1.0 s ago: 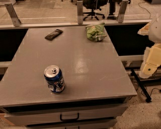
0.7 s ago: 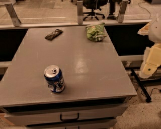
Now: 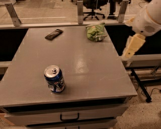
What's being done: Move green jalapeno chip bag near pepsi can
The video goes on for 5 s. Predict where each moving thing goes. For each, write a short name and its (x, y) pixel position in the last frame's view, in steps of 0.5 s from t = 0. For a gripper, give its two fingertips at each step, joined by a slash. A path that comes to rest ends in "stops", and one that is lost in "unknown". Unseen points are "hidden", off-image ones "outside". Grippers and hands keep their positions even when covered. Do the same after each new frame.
green jalapeno chip bag: (96, 32) (96, 32) (96, 32) (96, 32) (96, 32) (94, 32) (89, 33) (85, 37) (84, 48) (85, 57) (86, 65)
robot gripper: (123, 59)/(125, 23) (109, 46)/(114, 17) (98, 41)/(107, 17) (93, 41)/(100, 23) (92, 39)/(95, 30) (92, 35)/(93, 31) (90, 34)/(91, 31) (89, 39)/(89, 35) (90, 50)/(89, 45) (93, 59)/(92, 54) (96, 67)/(94, 62)

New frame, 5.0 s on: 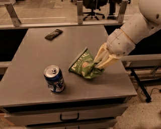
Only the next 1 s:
green jalapeno chip bag: (86, 65) (88, 70) (88, 70)
robot gripper: (96, 67)/(94, 62) (103, 80)/(92, 59) (113, 86)/(91, 47)

